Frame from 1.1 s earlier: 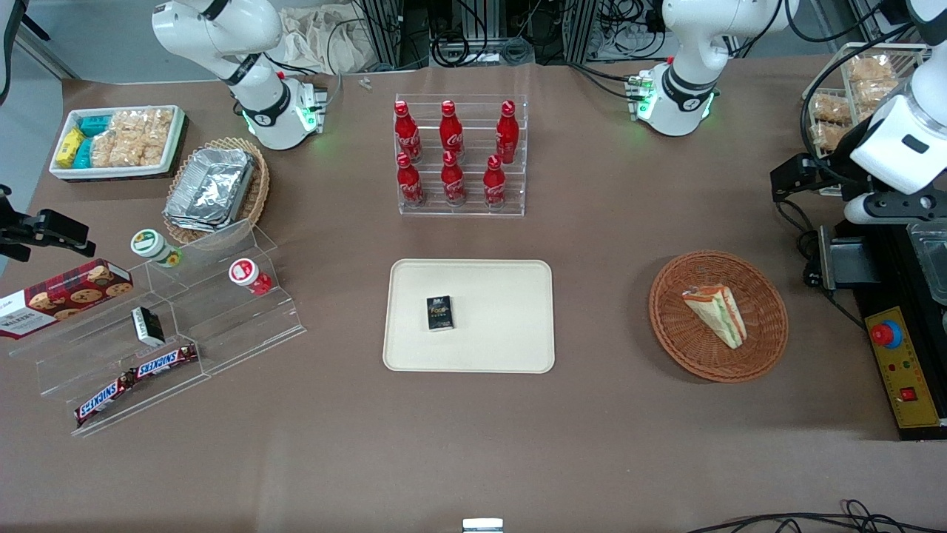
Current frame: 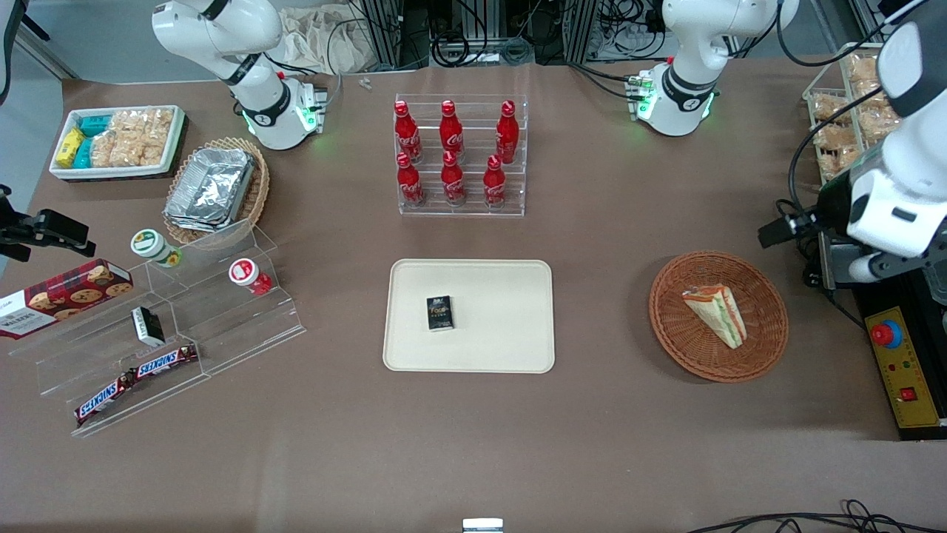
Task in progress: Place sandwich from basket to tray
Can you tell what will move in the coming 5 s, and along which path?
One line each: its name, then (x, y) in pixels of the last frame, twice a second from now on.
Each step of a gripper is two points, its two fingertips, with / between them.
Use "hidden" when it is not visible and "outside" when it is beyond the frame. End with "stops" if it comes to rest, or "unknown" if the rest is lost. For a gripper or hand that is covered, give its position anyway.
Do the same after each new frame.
wrapped triangular sandwich: (716, 314) (716, 314) (716, 314) (716, 314) (716, 315) (714, 315) (684, 286) (594, 288) (544, 303) (535, 309) (534, 309)
gripper: (768, 251)/(820, 233) (741, 291)/(781, 269) (724, 309)/(758, 287) (713, 322)/(742, 298) (710, 320)/(729, 304) (717, 320)/(724, 314) (681, 282)/(689, 279) (582, 273)/(591, 273) (539, 291)/(547, 292) (530, 302)/(538, 303) (526, 304)/(546, 306)

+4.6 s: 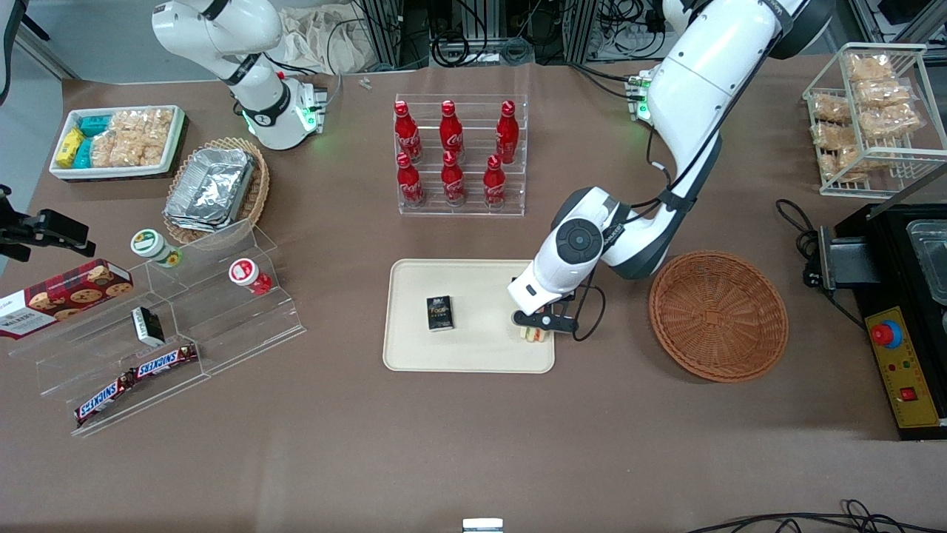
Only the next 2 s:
gripper: (530, 303)/(538, 304) (523, 305)/(548, 308) (522, 309)/(566, 308) (595, 281)/(645, 275) (704, 243)/(760, 236)

